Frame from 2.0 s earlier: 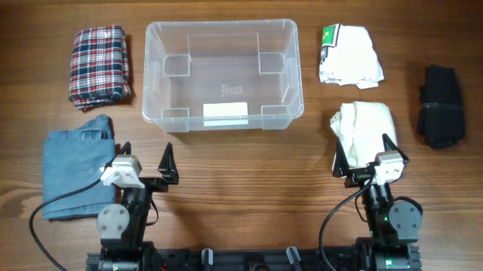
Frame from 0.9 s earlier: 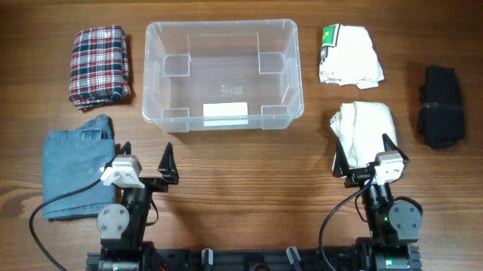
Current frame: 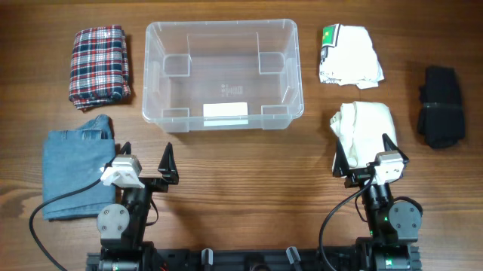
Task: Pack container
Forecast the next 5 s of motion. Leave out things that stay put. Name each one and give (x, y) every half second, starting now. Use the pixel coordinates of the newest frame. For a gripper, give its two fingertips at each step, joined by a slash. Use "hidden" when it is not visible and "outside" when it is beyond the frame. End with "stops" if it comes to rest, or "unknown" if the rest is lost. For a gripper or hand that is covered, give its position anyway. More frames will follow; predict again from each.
folded cream cloth: (365, 140) (365, 140) (365, 140) (365, 140) (365, 140) (363, 140) (361, 141) (354, 133) (323, 94) (293, 55) (246, 54)
robot's right gripper: (340, 141)/(382, 135) (340, 140)/(382, 135) (358, 131)/(409, 123) (379, 91)/(429, 84) (377, 110)/(416, 105) (375, 123)/(410, 120) (362, 136)/(393, 135) (364, 133)/(371, 133) (378, 93)/(386, 96) (358, 24)/(368, 24) (228, 48)/(238, 49)

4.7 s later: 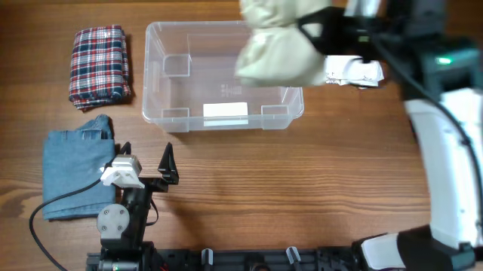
folded cream cloth: (281, 39) (222, 64) (189, 80) (193, 84) (195, 86) (195, 86) (189, 86) stops
robot's right gripper: (295, 24)/(305, 25) (212, 69)/(222, 69) (198, 70)/(207, 70) (191, 76)/(215, 76) (238, 58)/(247, 57) (233, 87)/(235, 87) (212, 95)/(214, 95) (233, 64)/(258, 63) (344, 20)/(381, 12) (325, 42)/(356, 32) (318, 58)/(346, 47)

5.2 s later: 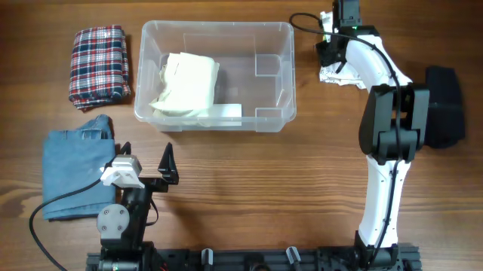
white garment with green print: (349, 56) (356, 55) (334, 48) (268, 64) (249, 72) (244, 77) (239, 83) (241, 85) stops
robot's right gripper: (325, 56)/(344, 49) (349, 47)/(352, 46) (345, 26)/(349, 25) (252, 52)/(255, 51) (243, 70)/(248, 70) (214, 72)/(237, 71) (221, 74)/(224, 73) (229, 97)/(231, 97) (231, 95)/(240, 94) (341, 20)/(377, 18) (426, 82)/(463, 84)

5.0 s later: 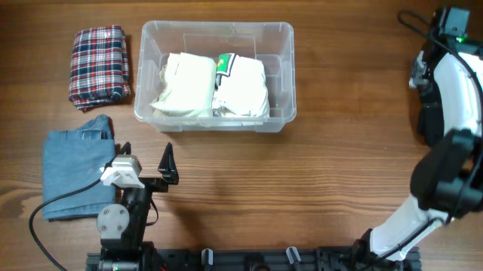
folded black garment: (442, 106) (442, 106) (442, 106) (404, 90) (331, 60) (264, 46) (258, 58) (259, 65) (253, 70) (248, 72) (247, 76)
robot's right gripper: (426, 82)/(463, 84) (417, 98)/(451, 98) (429, 115)/(455, 117) (438, 107)/(446, 109) (371, 33)/(380, 34) (255, 61)/(263, 61) (252, 71)/(260, 71) (251, 78)/(264, 79) (232, 49)/(259, 49) (250, 36)/(264, 37) (242, 61)/(254, 61)

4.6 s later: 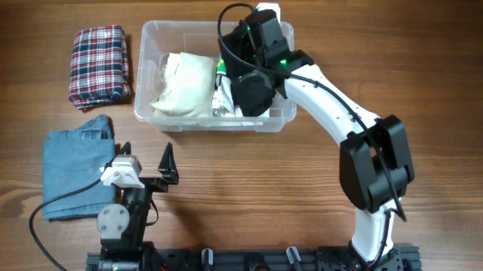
folded cream cloth: (187, 85) (187, 86) (188, 87) (188, 87) (188, 87) (188, 87) (188, 87) (198, 92) (200, 87) (199, 81) (202, 84)
white garment with green print: (241, 86) (241, 88) (240, 91) (239, 93) (239, 93) (239, 93) (239, 93) (251, 92) (252, 90) (251, 86) (255, 85)
folded black garment: (248, 72) (247, 77) (247, 82) (247, 86) (248, 85) (248, 85) (248, 85) (258, 83) (259, 81) (259, 77) (261, 76)
clear plastic bin: (216, 75) (216, 76) (217, 77) (217, 78) (217, 78) (217, 78) (217, 78) (231, 80) (232, 77) (231, 72) (234, 73)
robot's right gripper: (245, 40)/(258, 40) (244, 64)/(255, 63) (244, 49)/(259, 47) (233, 80)/(247, 78) (279, 53)/(304, 52) (287, 79)/(308, 78) (287, 83)/(297, 82) (305, 71)/(307, 71) (305, 72)/(306, 72) (303, 69)/(304, 69) (306, 65)/(308, 65)

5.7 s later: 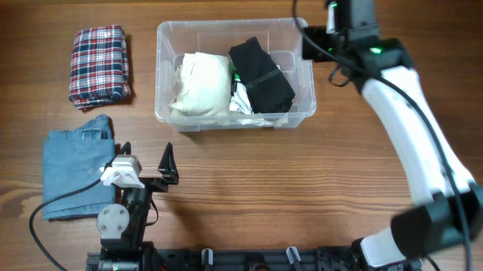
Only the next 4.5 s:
folded plaid cloth: (100, 67) (100, 67) (100, 67) (100, 67) (100, 67) (100, 67) (100, 67) (100, 67) (101, 67) (108, 61)
robot's left gripper: (130, 143)/(169, 144) (130, 143)/(169, 144) (130, 143)/(169, 144) (141, 142)/(174, 144) (107, 128)/(149, 119) (22, 80)/(62, 57) (30, 61)/(63, 46) (61, 73)/(87, 61) (77, 86)/(100, 72) (91, 82)/(113, 68)
robot's right gripper: (310, 36)/(351, 34) (439, 40)/(477, 66) (435, 42)/(470, 70) stops

